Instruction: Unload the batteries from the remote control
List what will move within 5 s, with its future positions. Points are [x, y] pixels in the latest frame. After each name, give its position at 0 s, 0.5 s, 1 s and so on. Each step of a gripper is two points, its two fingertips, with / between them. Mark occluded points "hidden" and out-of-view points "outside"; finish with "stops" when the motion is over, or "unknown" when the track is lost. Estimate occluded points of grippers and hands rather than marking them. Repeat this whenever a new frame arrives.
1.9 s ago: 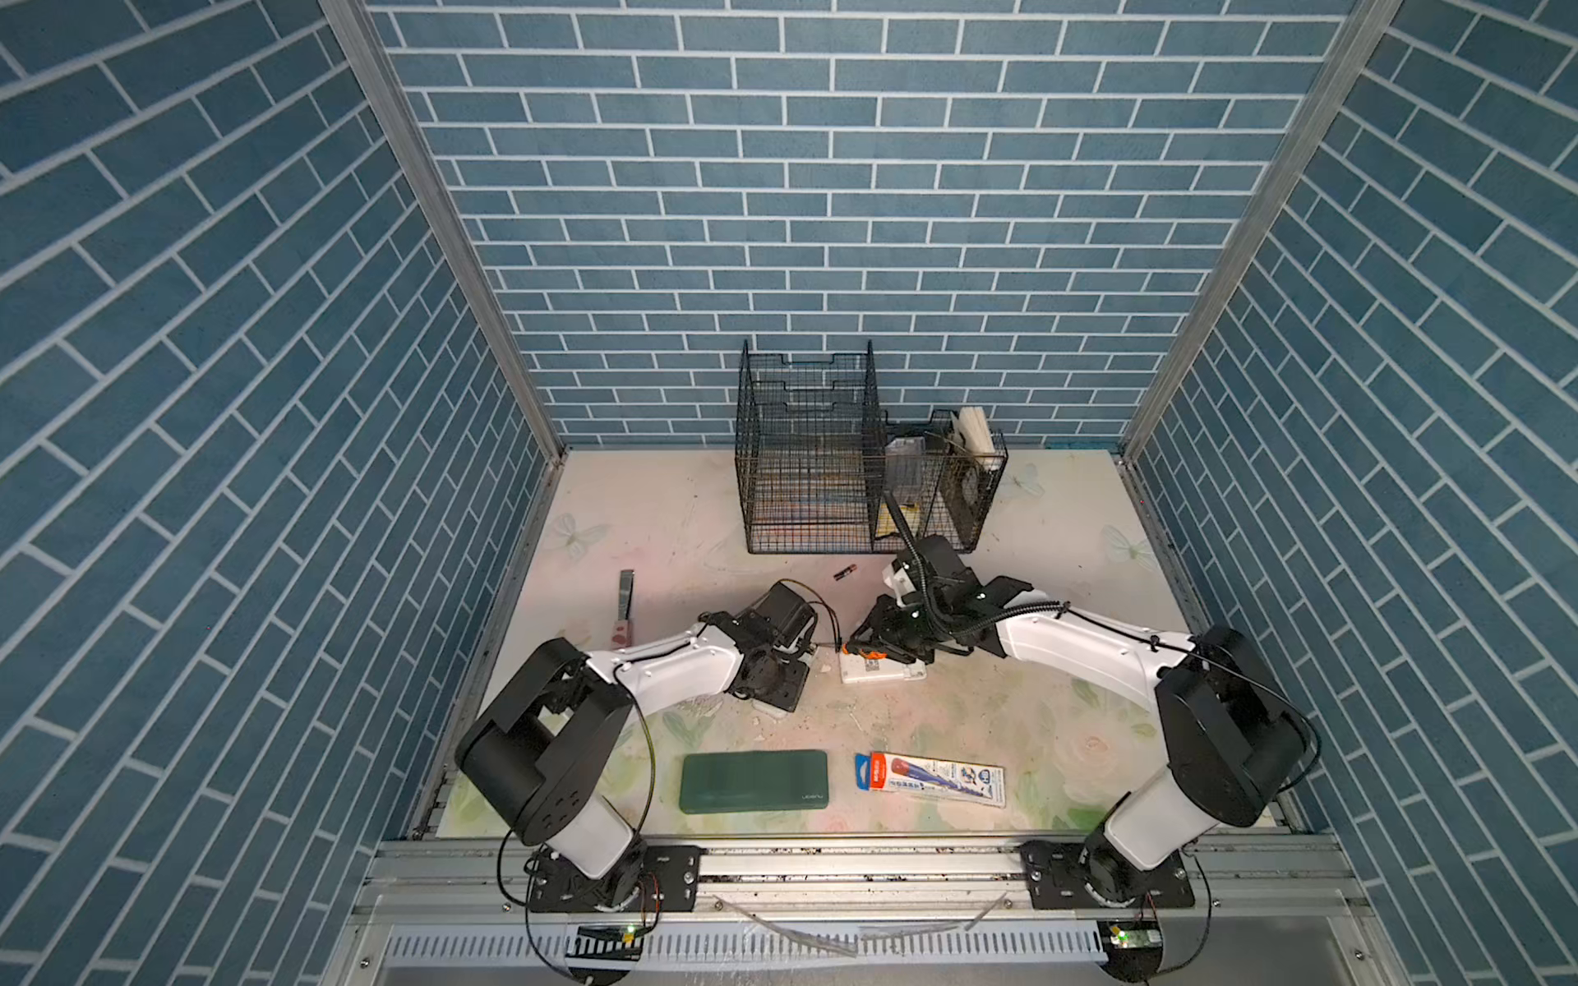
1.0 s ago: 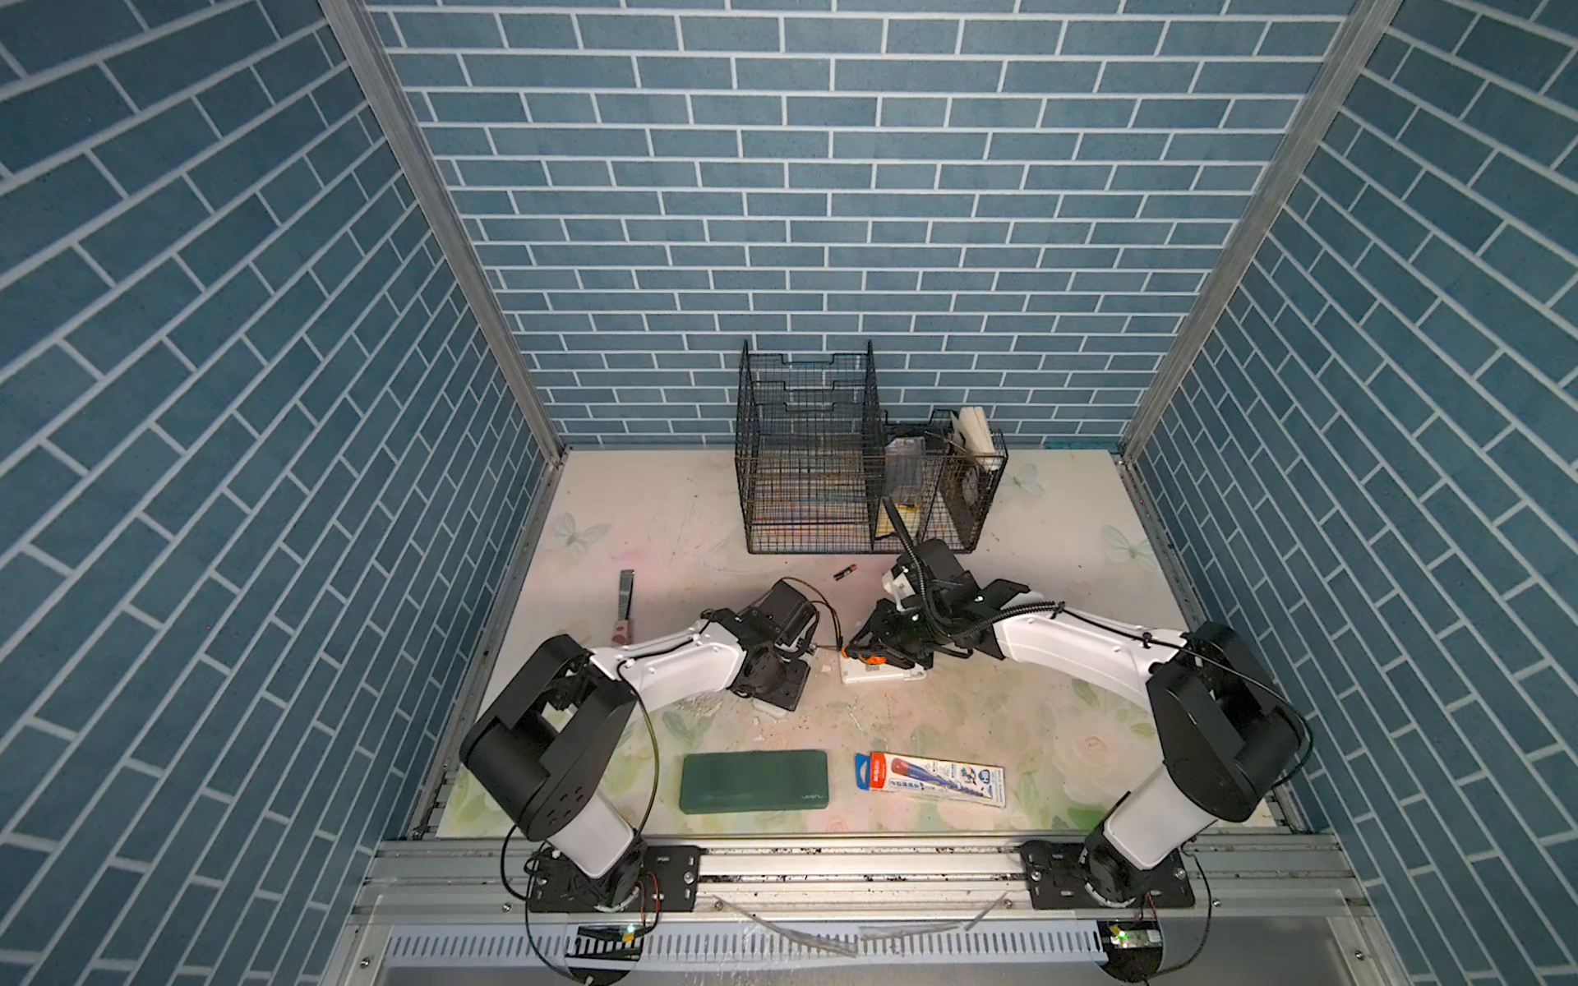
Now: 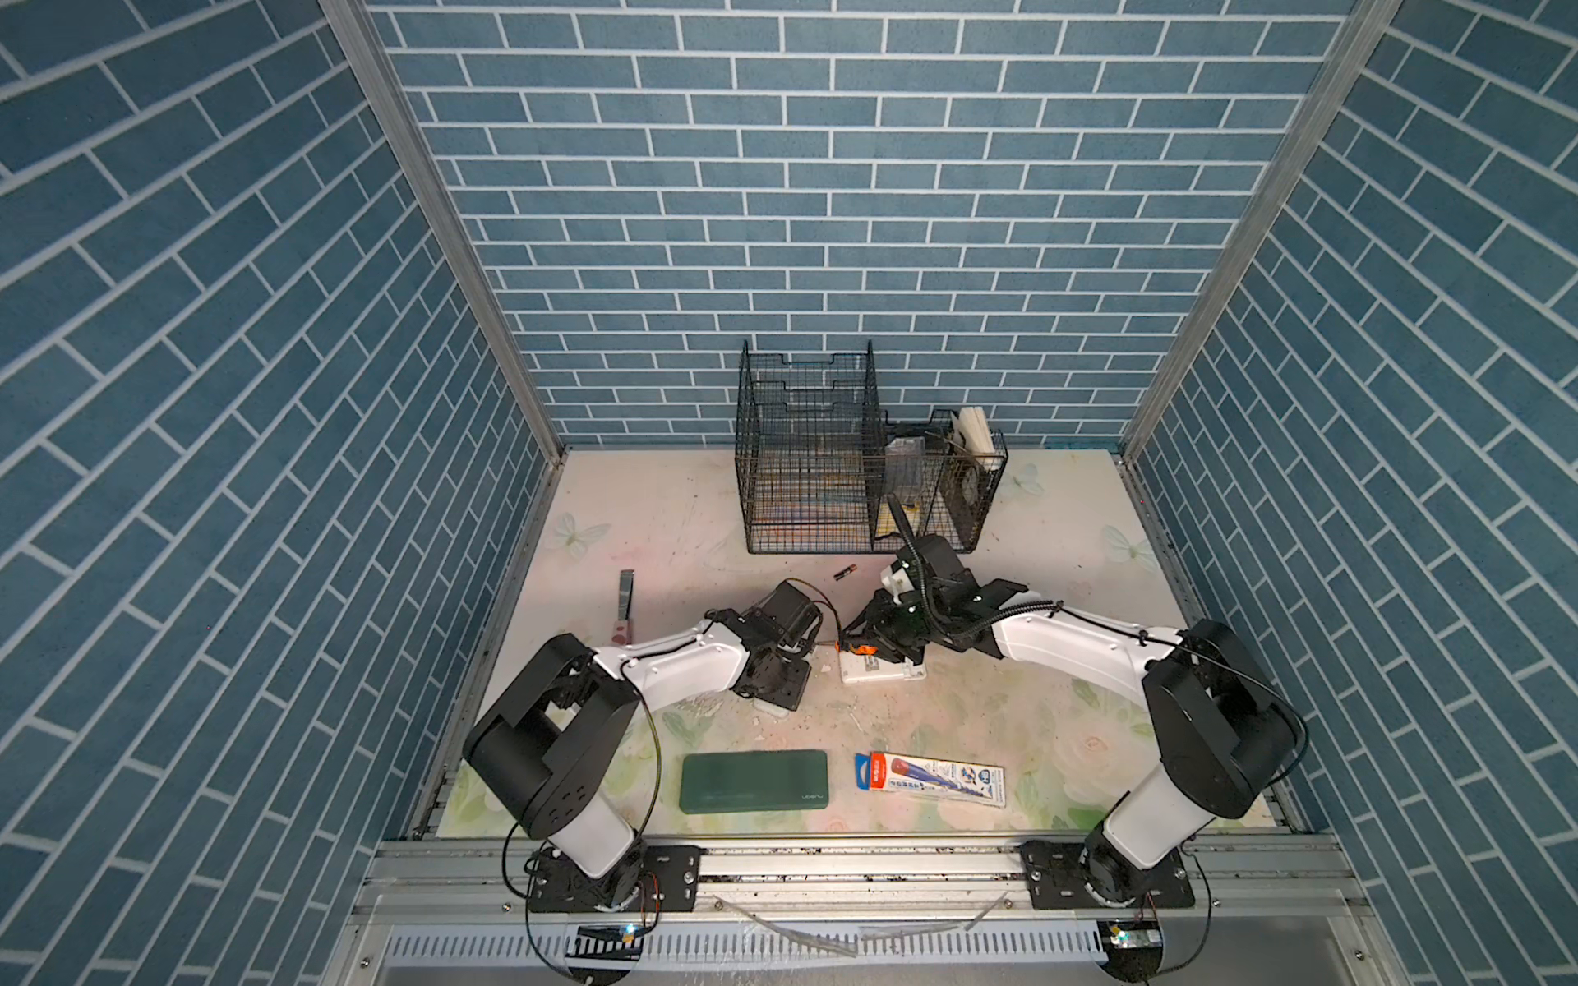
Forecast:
orange-handled screwdriver: [846, 648] [855, 644] [867, 636] [876, 632] [864, 645] [840, 643] [838, 652] [838, 658] stops
robot's left gripper: [768, 683]/[799, 695] [769, 683]/[800, 695] [757, 684]/[798, 696] [729, 680]/[776, 686] [710, 690]/[765, 696] [690, 694]/[745, 692] [696, 673]/[747, 666] [710, 649]/[757, 638] [718, 641]/[763, 631] stops
robot's right gripper: [840, 637]/[851, 644] [838, 608]/[847, 615] [863, 624]/[872, 631] [870, 620]/[880, 626] [858, 642]/[868, 648] [829, 633]/[840, 638] [835, 650]/[846, 653] [832, 653]/[843, 656] [837, 664]/[848, 667] stops

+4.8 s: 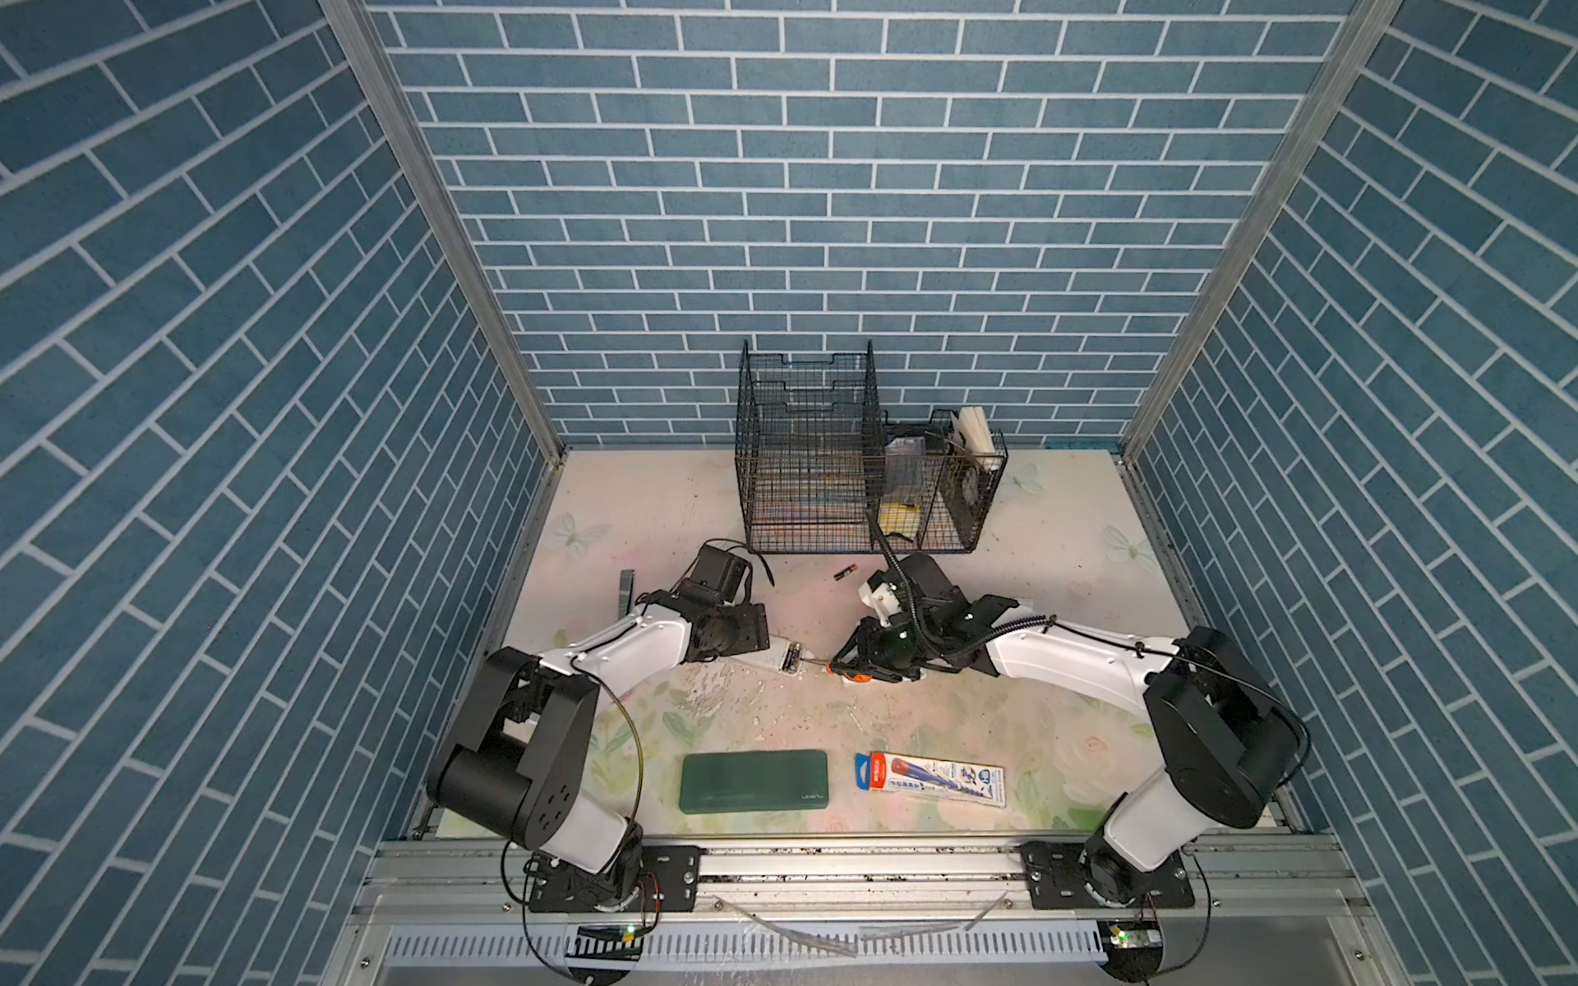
small black battery: [796, 656] [796, 656] [796, 656] [796, 656] [797, 657] [802, 660] [815, 664] [824, 693] [827, 703] stops
robot's left gripper: [719, 640]/[764, 632] [720, 640]/[764, 632] [722, 639]/[763, 632] [723, 636]/[763, 629] [722, 636]/[762, 629] [719, 637]/[759, 630] [719, 638]/[759, 631] [719, 638]/[759, 631] [714, 629]/[755, 620] [706, 676]/[747, 661] [726, 655]/[766, 640]

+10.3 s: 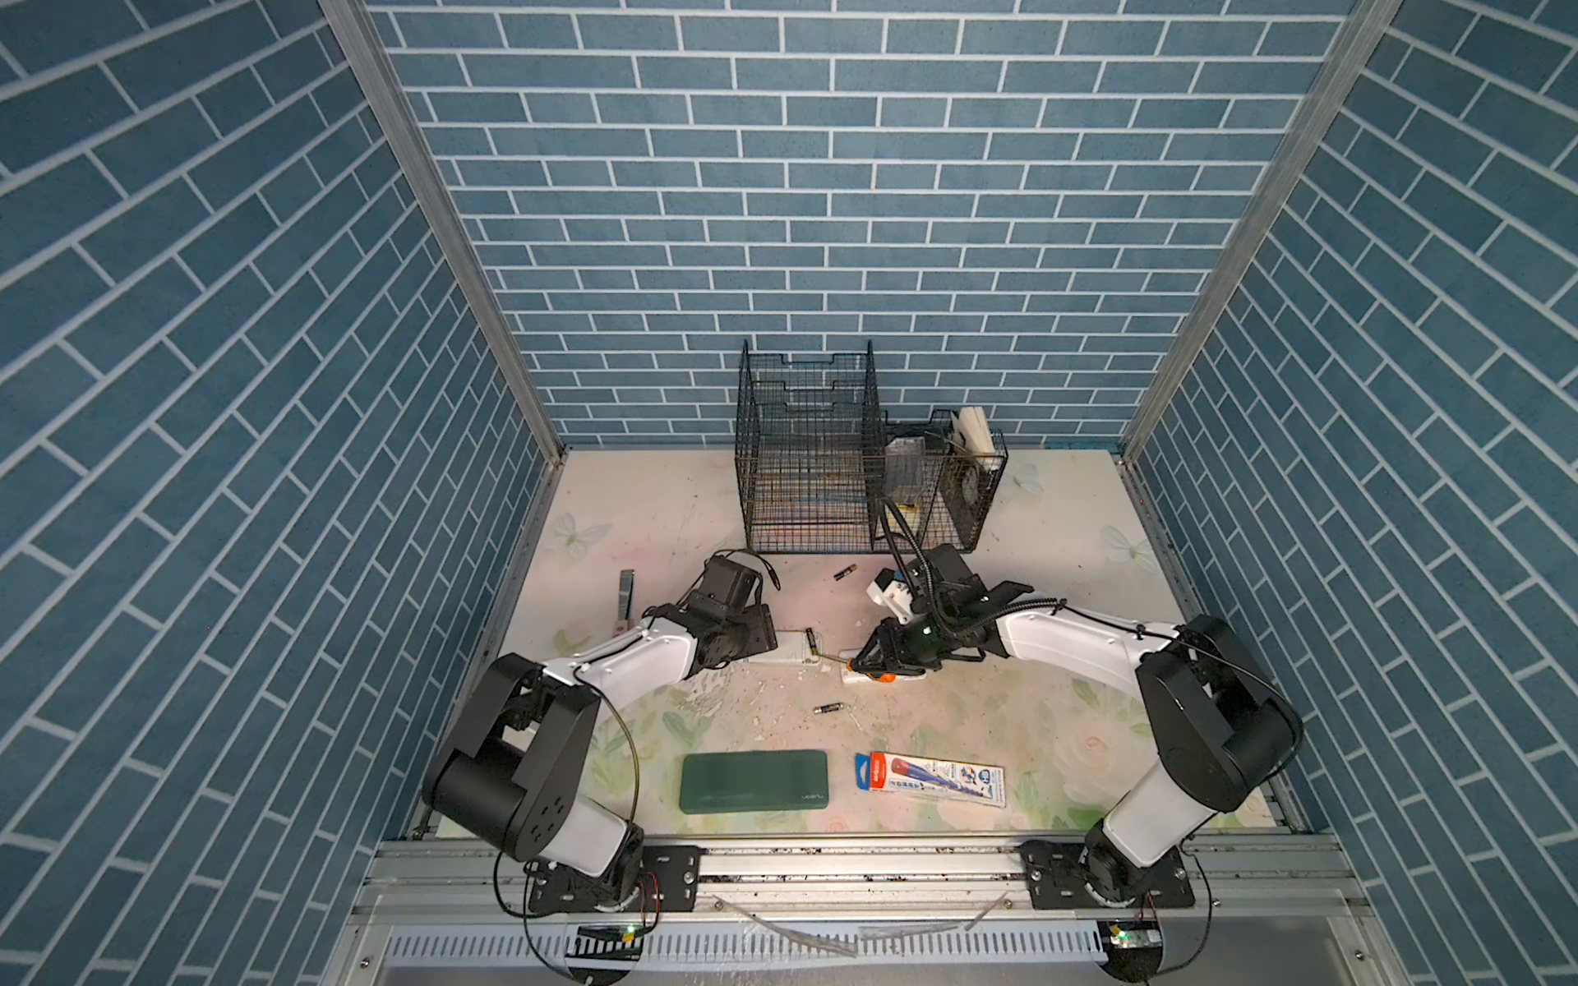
orange-handled screwdriver: [860, 666] [860, 666] [860, 668] [856, 659] [854, 651] [856, 646] [858, 660] [856, 653] [851, 630] [871, 620] [924, 639]
small black battery: [811, 641] [811, 641] [811, 641] [810, 638] [809, 636] [809, 636] [808, 635] [802, 632] [786, 623] stops
robot's right gripper: [855, 668]/[864, 669] [854, 669]/[864, 670] [854, 671]/[864, 672] [855, 673]/[865, 674] [841, 642]/[850, 644] [848, 647]/[858, 649] [855, 666]/[865, 668] [851, 660]/[861, 661] [837, 631]/[847, 633] [871, 607]/[882, 609] [924, 642]/[936, 645]

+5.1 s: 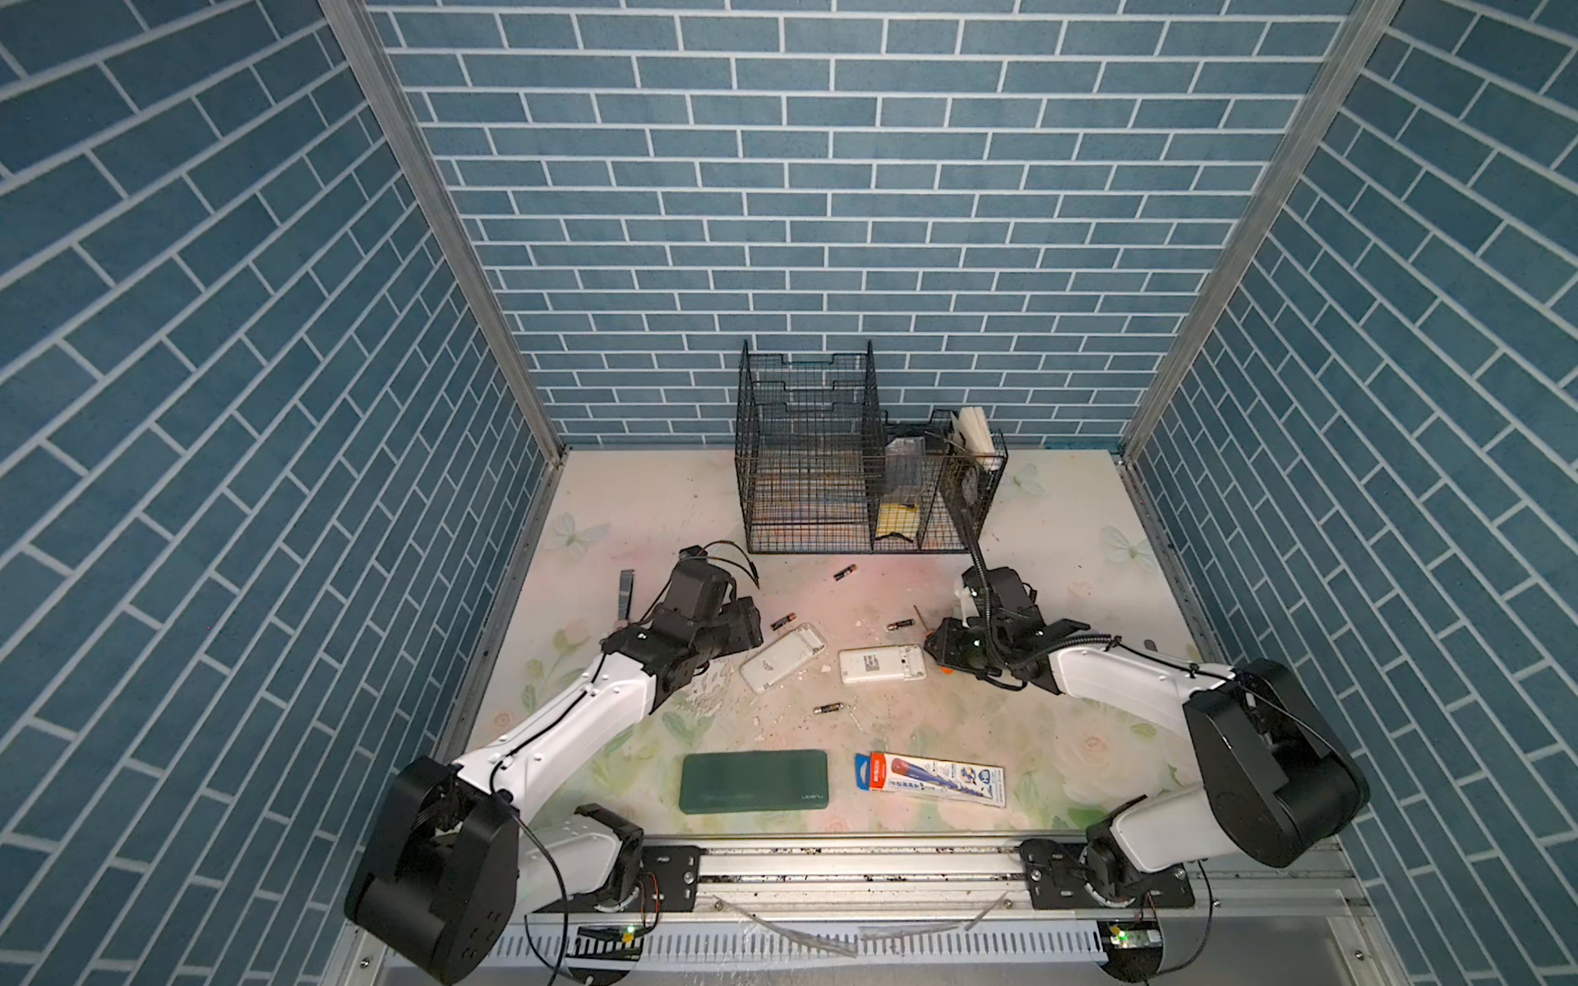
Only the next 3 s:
robot's left gripper: [715, 626]/[758, 615] [698, 629]/[747, 616] [648, 605]/[707, 585] [579, 590]/[645, 575] [590, 601]/[651, 590] [614, 581]/[673, 579] [623, 577]/[682, 579]
robot's right gripper: [928, 646]/[939, 649] [939, 661]/[953, 665] [937, 657]/[980, 665] [1026, 560]/[1089, 580] [1091, 584]/[1158, 610] [1096, 594]/[1159, 618] [1064, 586]/[1123, 601]

